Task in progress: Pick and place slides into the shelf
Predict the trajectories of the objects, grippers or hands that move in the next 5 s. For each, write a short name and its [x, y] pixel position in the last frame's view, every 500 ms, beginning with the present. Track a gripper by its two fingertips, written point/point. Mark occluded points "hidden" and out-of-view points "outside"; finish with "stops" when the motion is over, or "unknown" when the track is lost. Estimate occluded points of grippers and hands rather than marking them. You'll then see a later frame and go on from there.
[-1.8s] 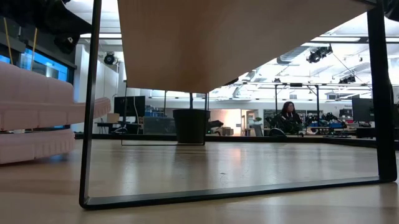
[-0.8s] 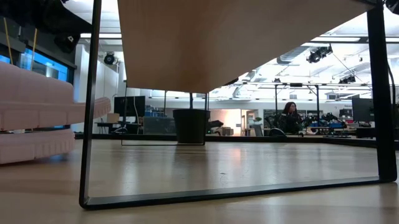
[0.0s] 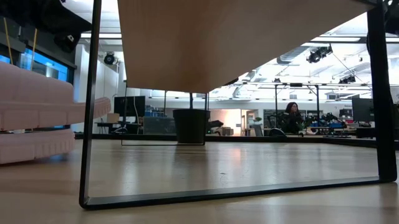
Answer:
robot's left gripper: [93, 27]/[93, 27] [93, 27]/[92, 27] [93, 27]/[93, 27] [93, 27]/[93, 27] [93, 28]/[93, 28] [94, 28]/[94, 28] [94, 28]/[94, 28] [93, 28]/[93, 28] [92, 26]/[92, 26] [88, 22]/[88, 22] [86, 19]/[86, 19]

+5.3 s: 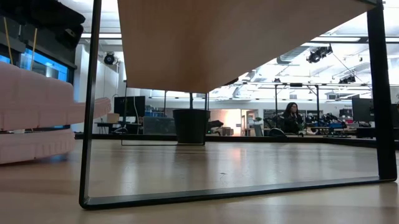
dark green slide sandal: hidden [118, 1] [112, 5] [109, 6] [105, 6] [106, 6] stops
robot's left gripper: [85, 19]/[85, 19] [83, 17]/[83, 17] [83, 16]/[83, 16] [82, 16]/[82, 16] [82, 16]/[82, 16] [82, 16]/[82, 16] [82, 16]/[82, 16] [82, 16]/[82, 16] [82, 16]/[82, 16] [83, 10]/[83, 10] [82, 11]/[82, 11]

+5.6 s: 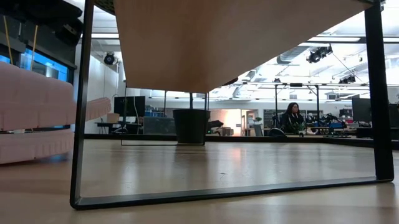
robot's left gripper: [82, 12]/[82, 12] [82, 11]/[82, 11] outside outside outside outside outside outside outside outside outside
robot's right gripper: outside outside outside/[353, 10] [354, 8]/[355, 17] [354, 8]/[355, 17] [353, 9]/[353, 18] [353, 10]/[353, 18] [356, 8]/[356, 17] [362, 6]/[360, 16] [365, 5]/[363, 15] [370, 3]/[368, 13]

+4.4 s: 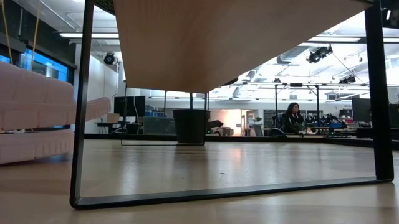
pink clamshell container: [34, 114] [34, 114] [34, 114] [34, 114] [34, 114] [34, 114] [35, 116] [37, 119] [37, 119] [36, 116] [34, 99]
robot's left gripper: outside outside outside outside outside outside outside [34, 59]/[14, 68] [26, 69]/[22, 71] [21, 72]/[19, 72] outside
robot's right gripper: [364, 5]/[363, 15] [369, 3]/[367, 13] [365, 5]/[363, 14] [345, 11]/[346, 20] [336, 9]/[337, 17] stops

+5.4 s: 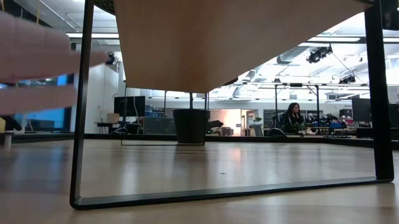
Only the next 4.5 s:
pink clamshell container: [34, 65] [34, 47] [33, 28] [32, 9] [37, 5] [50, 9] [59, 9] [70, 8] [82, 8] [94, 9]

